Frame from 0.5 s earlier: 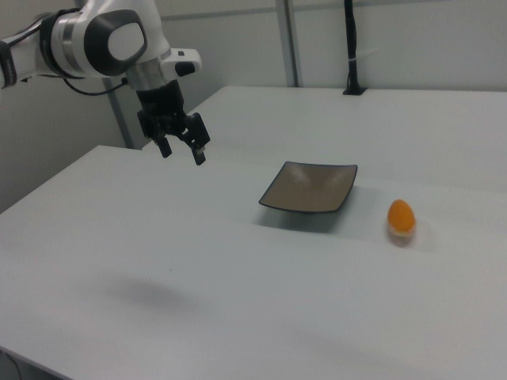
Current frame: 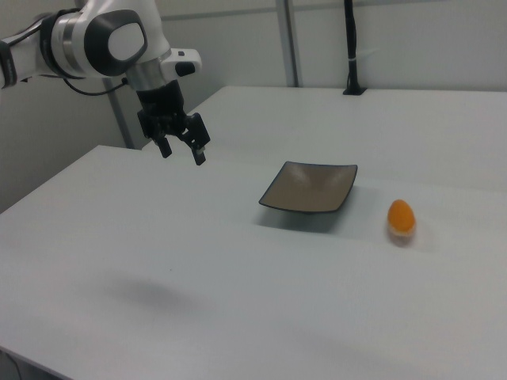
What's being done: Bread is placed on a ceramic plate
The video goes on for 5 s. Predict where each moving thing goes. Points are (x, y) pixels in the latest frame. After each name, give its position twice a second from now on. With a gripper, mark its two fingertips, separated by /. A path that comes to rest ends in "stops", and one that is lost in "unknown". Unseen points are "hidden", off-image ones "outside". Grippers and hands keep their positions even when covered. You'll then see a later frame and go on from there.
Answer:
orange bread roll: (402, 218) (402, 218) (402, 218) (402, 218) (402, 218) (402, 218) (402, 218) (403, 218) (405, 217) (406, 214) (382, 200)
gripper: (201, 163)/(170, 156) (217, 158)/(185, 153) (297, 166)/(262, 171) (364, 183)/(328, 195) (402, 204)/(366, 217) (414, 218)/(379, 230) (424, 226)/(394, 237) (417, 231)/(405, 235) (415, 232)/(407, 235) (413, 232)/(409, 233) (408, 194)/(405, 195)

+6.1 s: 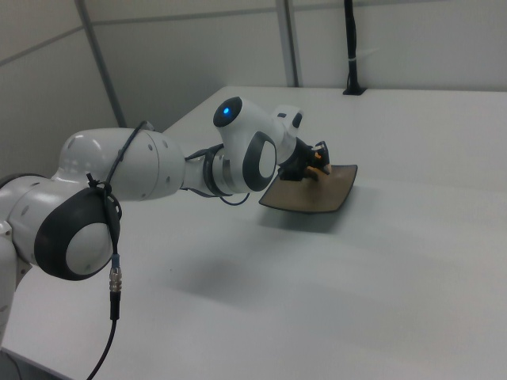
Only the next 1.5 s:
orange bread roll: (317, 164) (311, 174) (306, 184) (301, 192)
gripper: (327, 172)/(319, 177) (334, 164)/(305, 182) (326, 156)/(295, 168) (291, 166)/(258, 169)

